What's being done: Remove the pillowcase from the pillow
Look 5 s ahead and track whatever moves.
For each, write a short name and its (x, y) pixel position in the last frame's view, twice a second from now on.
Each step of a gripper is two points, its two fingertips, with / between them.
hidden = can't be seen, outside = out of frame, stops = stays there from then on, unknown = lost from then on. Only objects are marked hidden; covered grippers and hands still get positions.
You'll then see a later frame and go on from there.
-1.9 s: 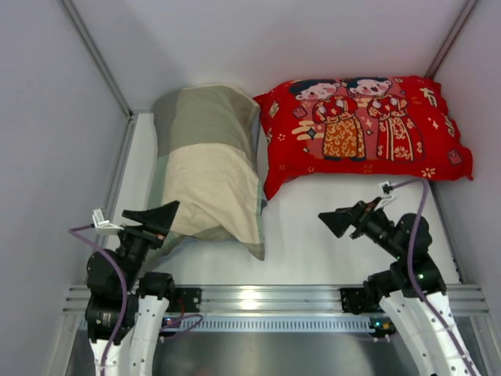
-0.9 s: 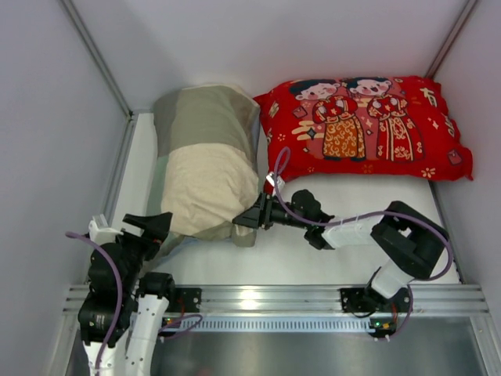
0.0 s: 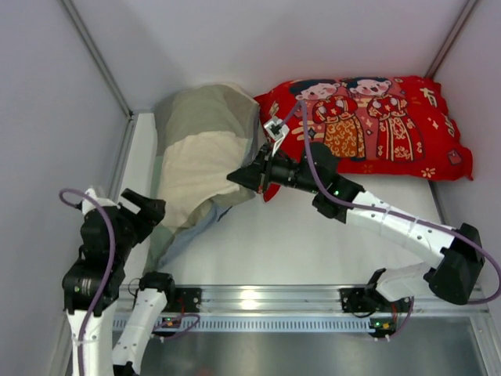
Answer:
green, beige and blue pillowcase: (203, 163) (201, 165) (208, 179) (210, 183) (209, 178) (207, 167) (219, 175) (225, 181) (223, 180) (226, 163) (221, 159)
robot's left gripper: (144, 221)/(162, 201) (130, 230)/(147, 210) (143, 229)/(163, 210) (157, 211)/(176, 191) (172, 210)/(189, 192) (201, 202)/(211, 190) (207, 212)/(207, 212) (208, 211)/(209, 211) (210, 212)/(211, 212) (220, 207)/(220, 207) (192, 218)/(203, 210)
robot's right gripper: (226, 177)/(226, 177) (224, 161)/(225, 161) (248, 162)/(261, 142) (250, 198)/(267, 197) (228, 180)/(239, 182) (201, 160)/(210, 161) (231, 181)/(247, 174) (281, 222)/(301, 217) (261, 226)/(270, 222) (227, 199)/(227, 199) (202, 191)/(203, 191)

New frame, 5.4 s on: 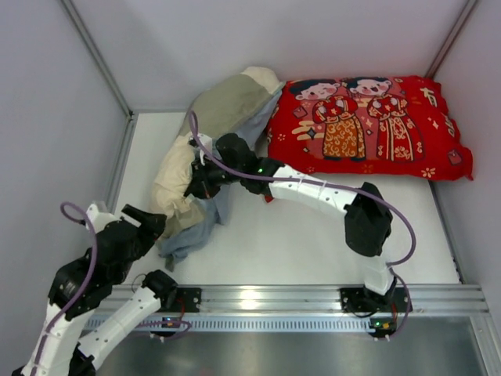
green, beige and blue pillowcase: (214, 158) (211, 158) (210, 162) (208, 166) (195, 176) (188, 179) (176, 185) (203, 221) (257, 231) (294, 209) (302, 201)
robot's left gripper: (149, 233)/(163, 216) (148, 226)/(170, 208) (156, 224)/(176, 204) (169, 211)/(169, 211) (139, 222)/(139, 222) (137, 226)/(137, 226) (132, 226)/(132, 226) (99, 228)/(99, 228) (182, 210)/(182, 210) (208, 190)/(208, 190) (205, 187)/(205, 187)
robot's right gripper: (184, 199)/(184, 198) (176, 193)/(177, 193) (186, 207)/(187, 207) (186, 219)/(196, 209) (233, 163)/(252, 159) (228, 151)/(244, 155) (220, 152)/(220, 152) (232, 191)/(232, 191) (271, 195)/(272, 195) (294, 142)/(296, 142) (275, 146)/(303, 141)

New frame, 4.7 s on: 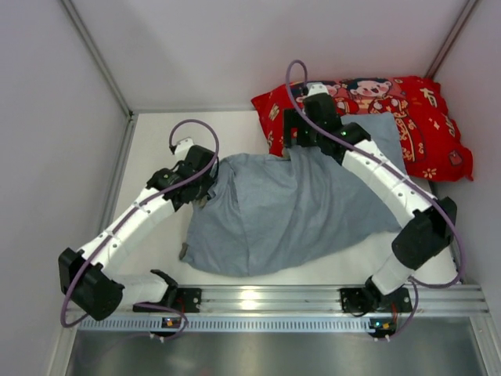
green, beige and blue pillowcase: (297, 201) (304, 201) (308, 202) (315, 198) (315, 198) (313, 200) (310, 204) (310, 204) (287, 204) stops
white pillow: hidden hidden hidden hidden hidden hidden hidden (305, 205) (285, 205) stops
robot's left gripper: (206, 188)/(206, 188) (205, 188)/(205, 188) (206, 195)/(206, 195) (205, 198)/(205, 198) (201, 201)/(201, 201) (174, 181)/(187, 175) (214, 204)/(233, 201) (229, 202)/(229, 202) (188, 212)/(188, 212) (183, 201)/(203, 194) (221, 197)/(241, 196)
robot's right gripper: (284, 137)/(311, 135) (242, 183)/(269, 167) (238, 211)/(264, 195) (274, 194)/(278, 193) (296, 193)/(297, 193) (295, 193)/(295, 193) (274, 201)/(274, 201) (275, 208)/(275, 208) (287, 197)/(287, 197) (295, 199)/(295, 199) (295, 200)/(295, 199)

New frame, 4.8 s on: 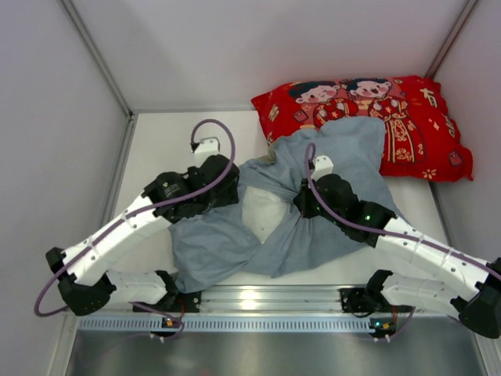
green, beige and blue pillowcase: (289, 204) (289, 204) (289, 204) (290, 206) (294, 208) (293, 208) (293, 208) (297, 208) (310, 213) (317, 217) (316, 217)
white pillow: (288, 205) (288, 205) (288, 205) (288, 207) (290, 209) (290, 209) (290, 209) (294, 210) (306, 215) (312, 219) (312, 219)
robot's left gripper: (213, 194)/(233, 191) (224, 199)/(245, 198) (232, 200)/(251, 200) (209, 197)/(209, 197) (193, 207)/(193, 207) (194, 212)/(194, 212) (193, 213)/(193, 213) (199, 213)/(199, 213) (202, 211)/(202, 211) (206, 208)/(206, 208) (182, 220)/(205, 212)
robot's right gripper: (295, 199)/(295, 199) (295, 200)/(295, 200) (295, 201)/(295, 201) (297, 199)/(297, 199) (307, 198)/(308, 198) (250, 231)/(263, 206) (216, 213)/(236, 196) (236, 197)/(236, 197) (291, 205)/(292, 205) (325, 205)/(326, 205) (282, 215)/(297, 206)

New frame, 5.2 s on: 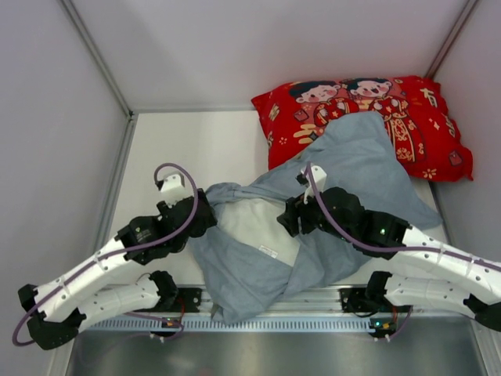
green, beige and blue pillowcase: (315, 218) (315, 218) (312, 220) (313, 221) (313, 221) (326, 223) (340, 225) (333, 216) (334, 216) (330, 208) (333, 206)
white pillow: (312, 219) (312, 219) (307, 221) (307, 222) (308, 223) (321, 224) (334, 222) (327, 209) (328, 208) (327, 199) (333, 194)
robot's left gripper: (189, 217)/(212, 210) (203, 222)/(213, 219) (195, 225)/(195, 225) (196, 232)/(196, 232) (195, 232)/(195, 232) (199, 219)/(200, 219) (229, 218)/(229, 218) (240, 229)/(248, 229) (234, 235)/(253, 234) (226, 239)/(242, 236) (223, 240)/(244, 235)
robot's right gripper: (278, 217)/(292, 207) (272, 219)/(286, 209) (230, 224)/(245, 209) (211, 238)/(229, 218) (225, 228)/(226, 228) (273, 226)/(274, 226) (288, 223)/(288, 222) (251, 168)/(251, 168) (254, 171)/(255, 171) (268, 153)/(269, 153) (286, 143)/(286, 143)

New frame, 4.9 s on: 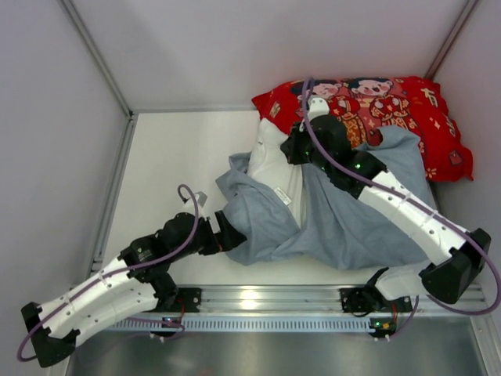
green, beige and blue pillowcase: (333, 207) (333, 204) (336, 209) (341, 219) (346, 224) (340, 235) (328, 245) (329, 249) (331, 250) (336, 245) (339, 240)
white pillow: (332, 195) (336, 190) (337, 196) (340, 207) (343, 212) (334, 224) (322, 235) (323, 240) (324, 241) (329, 236) (332, 231)
robot's left gripper: (223, 242)/(244, 237) (238, 237)/(238, 237) (217, 225)/(232, 223) (251, 180)/(279, 180) (263, 216)/(287, 222) (264, 244)/(264, 244) (244, 267)/(244, 267) (245, 267)/(246, 267) (238, 264)/(249, 267) (247, 261)/(248, 261) (248, 252)/(248, 252)
robot's right gripper: (282, 145)/(283, 145) (294, 138)/(295, 138) (298, 140)/(298, 140) (293, 175)/(293, 175) (296, 173)/(297, 173) (295, 175)/(295, 175) (268, 164)/(288, 157) (236, 229)/(253, 209) (251, 230)/(252, 230) (261, 215)/(262, 214) (283, 191)/(283, 190)

